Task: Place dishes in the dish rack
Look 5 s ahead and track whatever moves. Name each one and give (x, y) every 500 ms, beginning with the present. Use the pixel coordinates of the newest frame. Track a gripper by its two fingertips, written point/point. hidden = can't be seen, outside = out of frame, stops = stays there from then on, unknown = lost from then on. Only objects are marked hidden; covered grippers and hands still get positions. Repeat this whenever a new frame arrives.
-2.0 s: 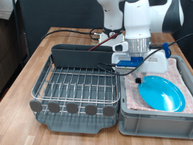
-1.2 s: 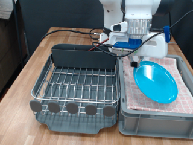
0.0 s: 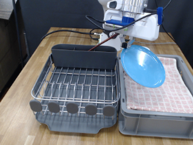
blue plate: (143, 66) (124, 60) (106, 54) (87, 47) (73, 45) (63, 44) (62, 47) (62, 54) (63, 60) (63, 66) (64, 70)
gripper: (125, 48)/(125, 49) (110, 43)/(110, 43) (84, 31)/(84, 32) (76, 28)/(76, 28) (59, 24)/(60, 25) (55, 22)/(55, 23) (56, 25)/(56, 25) (57, 33)/(58, 34) (58, 43)/(58, 43) (58, 49)/(59, 49) (59, 51)/(59, 52)

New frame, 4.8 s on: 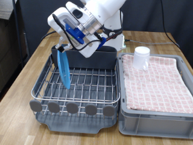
blue plate: (64, 69) (65, 71) (66, 73) (66, 75) (65, 77) stops
gripper: (59, 50)/(59, 51) (59, 52)/(59, 53) (60, 54)/(60, 55) (61, 56)/(61, 56) (59, 55)/(71, 61) (59, 52)/(80, 56) (62, 43)/(84, 46) (80, 46)/(102, 48) (107, 49)/(128, 51) (130, 47)/(149, 48) (135, 42)/(154, 42)

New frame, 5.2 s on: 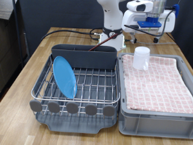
gripper: (135, 43)/(153, 43) (136, 44)/(155, 44) (135, 48)/(153, 47) (135, 54)/(153, 54) (136, 58)/(154, 57) (138, 61)/(156, 60) (138, 63)/(156, 62) (137, 66)/(155, 64) (136, 66)/(153, 65) (139, 66)/(148, 65) (141, 64)/(142, 64)

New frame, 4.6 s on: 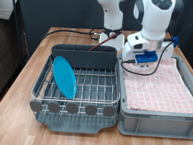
white mug: (141, 59) (138, 56) (127, 53) (117, 49) (118, 51) (117, 55) (116, 65) (115, 75) (115, 85) (113, 93) (111, 101)
gripper: (141, 66)/(146, 65) (140, 63)/(142, 63) (129, 57)/(131, 57) (119, 51)/(121, 51) (119, 54)/(121, 54) (119, 58)/(121, 58) (118, 69)/(120, 69) (118, 80)/(121, 80) (117, 88)/(119, 88) (115, 96)/(118, 96) (113, 107)/(115, 106)

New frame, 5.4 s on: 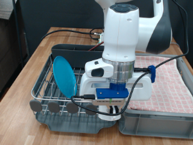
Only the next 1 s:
white mug: (110, 107) (110, 112) (110, 118)
gripper: (111, 112)/(114, 112) (109, 117)/(117, 117) (103, 115)/(126, 113)

